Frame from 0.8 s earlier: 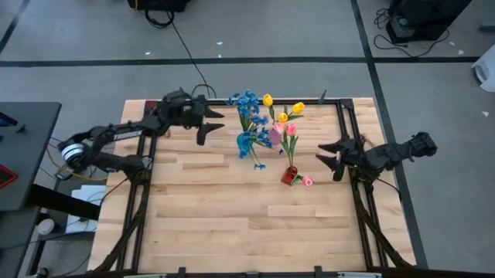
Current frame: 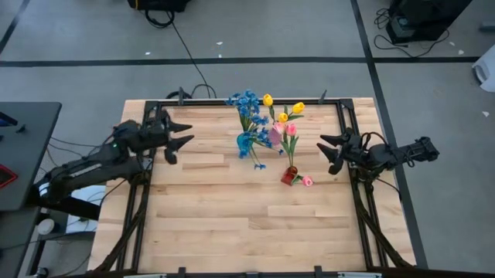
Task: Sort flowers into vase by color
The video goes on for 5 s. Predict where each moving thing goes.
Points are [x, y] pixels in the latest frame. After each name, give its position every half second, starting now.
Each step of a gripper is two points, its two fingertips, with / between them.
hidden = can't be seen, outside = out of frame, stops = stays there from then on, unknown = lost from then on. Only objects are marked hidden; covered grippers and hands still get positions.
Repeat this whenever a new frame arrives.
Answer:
robot's left gripper: [193, 127]/[194, 136] [185, 137]/[186, 145] [188, 142]/[188, 150] stops
robot's right gripper: [317, 144]/[320, 136] [321, 134]/[325, 129] stops

